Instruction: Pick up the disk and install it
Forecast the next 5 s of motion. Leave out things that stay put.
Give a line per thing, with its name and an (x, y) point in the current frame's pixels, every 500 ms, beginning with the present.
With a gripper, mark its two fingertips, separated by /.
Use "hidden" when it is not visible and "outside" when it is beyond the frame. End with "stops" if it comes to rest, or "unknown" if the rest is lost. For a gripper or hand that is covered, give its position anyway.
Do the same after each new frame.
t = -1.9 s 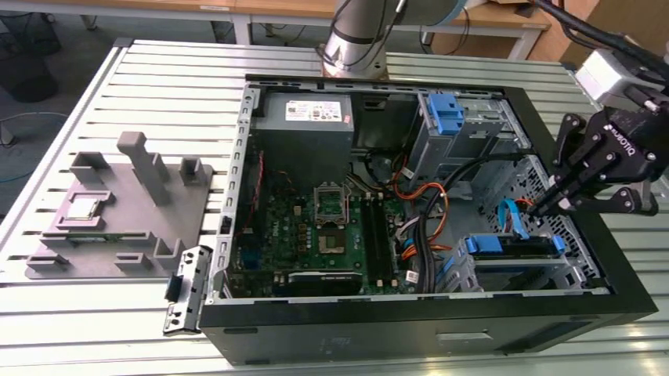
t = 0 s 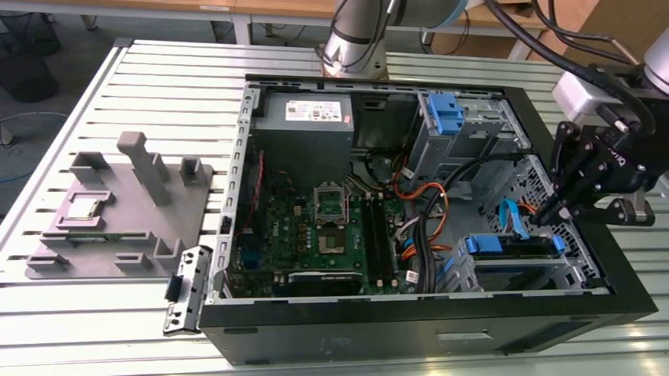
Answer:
black SATA power connector with orange wires: (534, 217) (535, 220) (533, 223) (534, 225) (535, 226) (535, 227) stops
gripper: (557, 213)/(560, 218) (559, 216)/(561, 221) (558, 219)/(560, 225) (559, 221)/(562, 227) (560, 223)/(563, 228) (560, 224)/(563, 229) (559, 224)/(562, 229) (557, 225)/(561, 230) stops

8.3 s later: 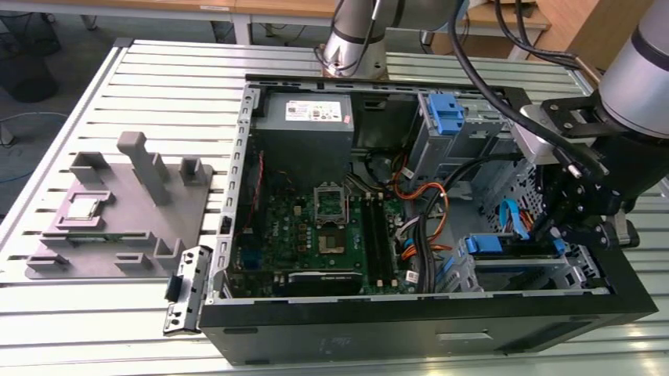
gripper: (551, 230)/(554, 235) (550, 231)/(553, 236) (550, 231)/(553, 237) (549, 232)/(552, 237) (549, 233)/(552, 238) (548, 234)/(551, 239) (547, 233)/(550, 240) (546, 231)/(552, 242) (549, 227)/(556, 239) (555, 221)/(562, 232) (559, 217)/(566, 229)

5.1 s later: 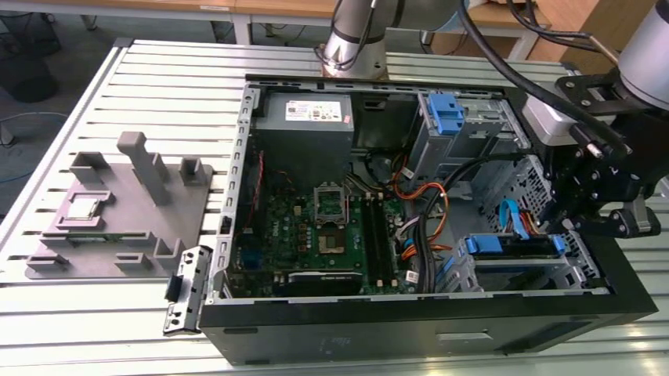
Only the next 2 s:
gripper: (559, 217)/(566, 229) (557, 218)/(564, 229) (545, 219)/(552, 231) (537, 220)/(543, 231) (536, 217)/(542, 228)

